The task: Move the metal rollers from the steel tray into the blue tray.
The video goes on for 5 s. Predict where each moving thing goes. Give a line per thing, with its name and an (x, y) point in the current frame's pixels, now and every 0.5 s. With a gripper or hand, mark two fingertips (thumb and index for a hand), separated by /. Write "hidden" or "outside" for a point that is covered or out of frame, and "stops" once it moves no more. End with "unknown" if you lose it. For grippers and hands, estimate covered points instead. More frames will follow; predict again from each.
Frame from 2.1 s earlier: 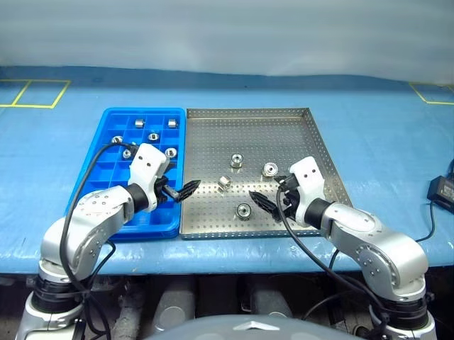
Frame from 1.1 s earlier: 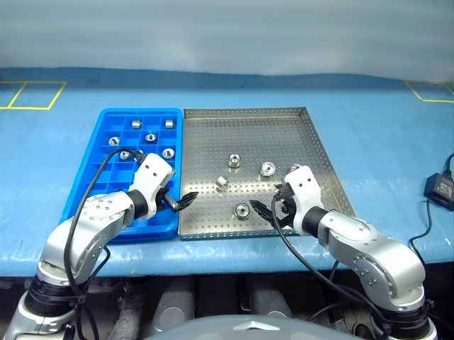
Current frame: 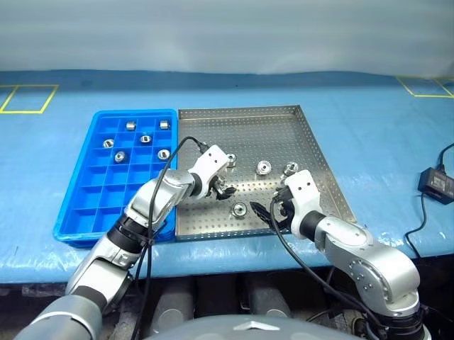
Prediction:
metal roller: (219, 182) (178, 169) (127, 152) (109, 158) hidden (103, 173) (99, 175) (98, 175) (99, 175) hidden hidden
metal roller: (231, 160) (233, 160) (237, 160) (238, 160) (237, 160) (234, 160) (230, 159) (204, 148) (151, 134) (122, 172) (121, 188)
metal roller: (263, 168) (266, 168) (270, 169) (272, 169) (270, 169) (267, 168) (264, 168) (262, 167) (265, 168) (272, 169) (273, 170)
metal roller: (291, 169) (293, 170) (298, 171) (299, 172) (298, 171) (294, 170) (291, 168) (289, 168) (292, 169) (299, 172) (300, 172)
left gripper: (218, 174)/(236, 189) (175, 164)/(191, 174) (121, 150)/(137, 152) (102, 155)/(120, 154) (130, 148)/(160, 150) (208, 141)/(230, 151) (218, 151)/(233, 159) (197, 144)/(211, 150) (143, 132)/(158, 135) (114, 171)/(131, 174) (109, 185)/(130, 186)
right gripper: (250, 202)/(276, 188) (244, 200)/(269, 186) (236, 198)/(260, 183) (233, 197)/(257, 182) (236, 198)/(261, 183) (238, 198)/(264, 183) (240, 197)/(266, 183) (238, 197)/(264, 183) (228, 198)/(252, 181) (209, 206)/(230, 182) (211, 207)/(231, 183)

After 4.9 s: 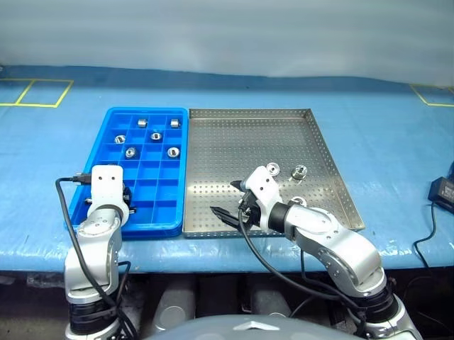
metal roller: hidden hidden (108, 170) (103, 173) (97, 176) (94, 177) (108, 169) (139, 154) (155, 149) (150, 150) (145, 151)
metal roller: (121, 187) (123, 191) hidden (118, 197) (114, 200) (112, 201) (124, 194) (150, 179) (166, 174) hidden hidden
metal roller: hidden hidden hidden (243, 208) (240, 206) (222, 194) (176, 162) hidden hidden hidden (122, 194)
metal roller: (272, 170) (273, 170) (270, 168) (266, 168) (261, 167) (259, 167) (273, 171) (301, 180) (316, 187) (312, 185) (307, 183)
metal roller: (299, 172) (301, 173) (297, 171) (293, 169) (288, 167) (286, 167) (301, 173) (331, 188) (346, 197) (342, 194) (337, 191)
left gripper: (111, 186)/(128, 188) (109, 177)/(144, 178) (153, 161)/(185, 169) (207, 176)/(231, 191) (221, 190)/(239, 202) (215, 189)/(228, 197) (142, 170)/(157, 173) (94, 191)/(111, 192) (102, 187)/(122, 189) (121, 172)/(148, 177) (140, 157)/(174, 164)
right gripper: (210, 207)/(230, 183) (213, 207)/(233, 183) (219, 206)/(241, 184) (237, 210)/(262, 191) (243, 209)/(269, 192) (241, 207)/(268, 190) (218, 210)/(238, 187) (196, 218)/(210, 188) (199, 217)/(212, 187) (207, 203)/(224, 177) (214, 188)/(236, 168)

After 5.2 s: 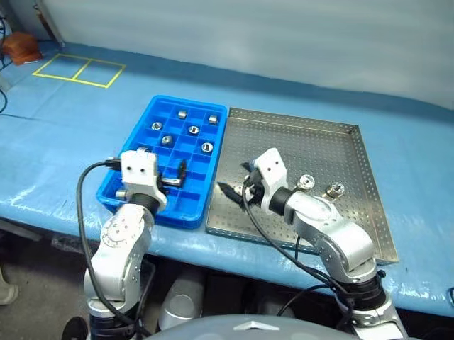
metal roller: (143, 152) (116, 163) (103, 169) (110, 166) (137, 155) (166, 145) (160, 148) (135, 157) (111, 165) (102, 170) (105, 168)
metal roller: hidden hidden (119, 193) (119, 193) hidden (173, 172) (168, 174) (146, 182) (125, 190) (118, 194) (120, 193)
metal roller: (122, 194) (100, 209) (88, 217) (93, 213) (116, 198) (143, 184) (137, 187) (115, 200) (94, 212) (86, 219) (89, 217)
metal roller: (306, 183) (284, 174) (269, 169) (242, 159) (200, 146) (197, 150) (189, 156) (172, 165) (154, 173) (146, 176) hidden
metal roller: (335, 190) (312, 178) (300, 171) (306, 175) (331, 188) (359, 207) hidden hidden hidden (301, 171) (271, 158)
metal roller: hidden hidden hidden hidden (324, 222) (348, 241) (343, 239) (323, 224) (303, 211) hidden hidden
left gripper: (148, 151)/(184, 159) (201, 165)/(232, 182) (222, 174)/(250, 195) (188, 170)/(220, 181) (128, 169)/(166, 166) (116, 170)/(154, 166) (144, 171)/(180, 173) (185, 175)/(216, 188) (218, 181)/(247, 202) (221, 185)/(249, 207) (191, 173)/(223, 188)
right gripper: (217, 182)/(241, 164) (243, 169)/(270, 161) (256, 169)/(279, 165) (235, 161)/(250, 156) (194, 149)/(208, 142) (190, 153)/(204, 146) (217, 151)/(236, 145) (257, 144)/(285, 143) (290, 145)/(324, 146) (289, 165)/(316, 166) (261, 157)/(280, 155)

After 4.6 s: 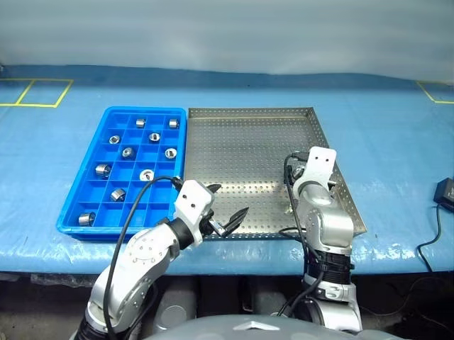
metal roller: (103, 170) (106, 168) (122, 161) (135, 155) (128, 158) (107, 168) (98, 173) (99, 172) (110, 166) (115, 164) (107, 168)
metal roller: (118, 194) (121, 193) (135, 186) (146, 181) (141, 183) (122, 193) (114, 198) (115, 197) hidden (128, 189) (122, 193)
metal roller: (87, 219) (89, 216) hidden (117, 195) (109, 201) (91, 216) (82, 223) (83, 222) (93, 214) (98, 210) (91, 216)
metal roller: (147, 176) hidden (171, 167) (174, 166) (169, 168) (151, 174) (142, 177) (143, 177) (153, 173) (158, 171) (147, 174)
metal roller: (301, 171) (264, 154) (210, 155) (188, 173) (184, 186) (165, 193) (158, 197) (159, 194) (169, 190) hidden hidden
metal roller: hidden hidden (320, 219) (322, 221) hidden hidden (292, 205) hidden hidden (297, 208) (292, 208)
left gripper: (221, 185)/(249, 208) (184, 170)/(216, 183) (154, 175)/(189, 181) (153, 179)/(188, 189) (172, 174)/(206, 187) (196, 175)/(227, 191) (209, 178)/(237, 198) (208, 181)/(235, 201) (177, 177)/(208, 189) (167, 168)/(200, 177) (181, 162)/(214, 174)
right gripper: (288, 167)/(312, 169) (255, 154)/(273, 151) (204, 157)/(218, 151) (182, 175)/(197, 168) (203, 173)/(225, 164) (245, 173)/(273, 167) (270, 189)/(299, 186) (276, 193)/(296, 190) (252, 175)/(263, 171) (252, 172)/(274, 168) (275, 196)/(304, 193)

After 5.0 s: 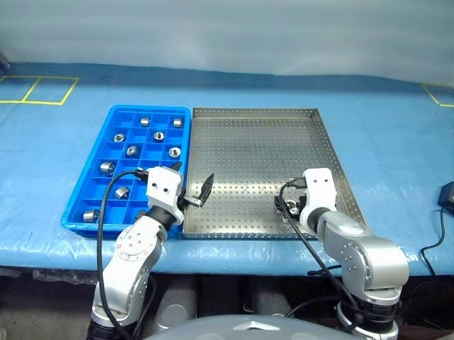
metal roller: (107, 168) (101, 171) (105, 169) (108, 167) (109, 166) (113, 165) (136, 157) (171, 146) (178, 143) (154, 150) (123, 161)
metal roller: (122, 193) (117, 195) (121, 193) (123, 192) (124, 191) hidden hidden (190, 168) (184, 169) (163, 175) (135, 186)
metal roller: (91, 216) (86, 220) (89, 217) (92, 215) (92, 214) (95, 212) (116, 200) (148, 183) (154, 179) (132, 190) (103, 206)
metal roller: (147, 174) (145, 176) (149, 175) (152, 173) (152, 173) (155, 172) hidden hidden hidden (190, 164) (143, 168)
metal roller: hidden hidden hidden hidden hidden (172, 188) hidden hidden hidden (202, 183) (177, 187)
metal roller: (292, 208) (289, 203) hidden (291, 189) (292, 189) (253, 169) (219, 167) (206, 184) (193, 192) (184, 193) (144, 208)
left gripper: (181, 162)/(214, 174) (187, 164)/(219, 176) (182, 167)/(213, 179) (179, 168)/(211, 179) (180, 167)/(212, 178) (161, 170)/(196, 180) (140, 179)/(178, 184) (126, 188)/(165, 189) (137, 185)/(174, 190) (161, 180)/(195, 192) (176, 184)/(208, 197)
right gripper: (275, 196)/(304, 193) (279, 204)/(298, 198) (271, 186)/(294, 182) (273, 181)/(298, 179) (280, 186)/(301, 184) (243, 170)/(260, 164) (206, 167)/(225, 158) (189, 181)/(209, 170) (199, 188)/(221, 174) (218, 190)/(243, 175) (223, 191)/(249, 176)
hand on the right: outside outside outside outside outside outside outside outside outside (193, 150)/(190, 142) (144, 174)/(140, 162)

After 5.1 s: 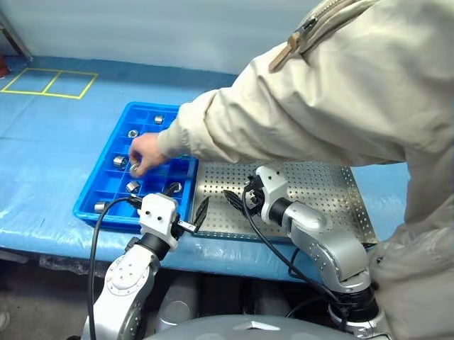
metal roller: (121, 161) (119, 162) (118, 163) (115, 165) (113, 166) (113, 166) (113, 166) (113, 166) (114, 165) (131, 158) (161, 148)
metal roller: (133, 187) hidden hidden (233, 174) (234, 174) (235, 175) (236, 175) (237, 175) (225, 158) (200, 148) (195, 152)
metal roller: (101, 207) (100, 208) (99, 209) (97, 211) (96, 212) (96, 212) (95, 212) (95, 212) (97, 211) hidden (150, 181)
metal roller: (135, 169) hidden hidden hidden hidden (288, 184) (285, 186) (283, 187) (285, 188) (298, 194) (323, 208)
metal roller: (144, 208) (144, 208) (143, 208) (141, 209) (140, 209) (140, 210) (140, 210) (140, 210) hidden (160, 200) (177, 195)
left gripper: (177, 184)/(209, 197) (178, 183)/(210, 196) (179, 181)/(211, 195) (180, 180)/(212, 194) (181, 180)/(213, 194) (182, 180)/(214, 194) (184, 178)/(216, 193) (185, 178)/(217, 192) (174, 178)/(207, 189) (143, 180)/(180, 185) (134, 178)/(172, 183)
right gripper: (223, 191)/(249, 176) (222, 189)/(248, 176) (222, 190)/(247, 177) (223, 191)/(249, 178) (225, 191)/(250, 178) (225, 191)/(250, 178) (224, 175)/(249, 165) (227, 174)/(246, 167) (218, 162)/(232, 155) (193, 153)/(207, 145) (189, 157)/(202, 148)
hand on the right: (136, 175)/(133, 163) (331, 164)/(324, 147) outside (240, 154)/(243, 145) (355, 199)/(372, 178) (320, 201)/(324, 182) (376, 293)/(369, 284) outside outside outside outside

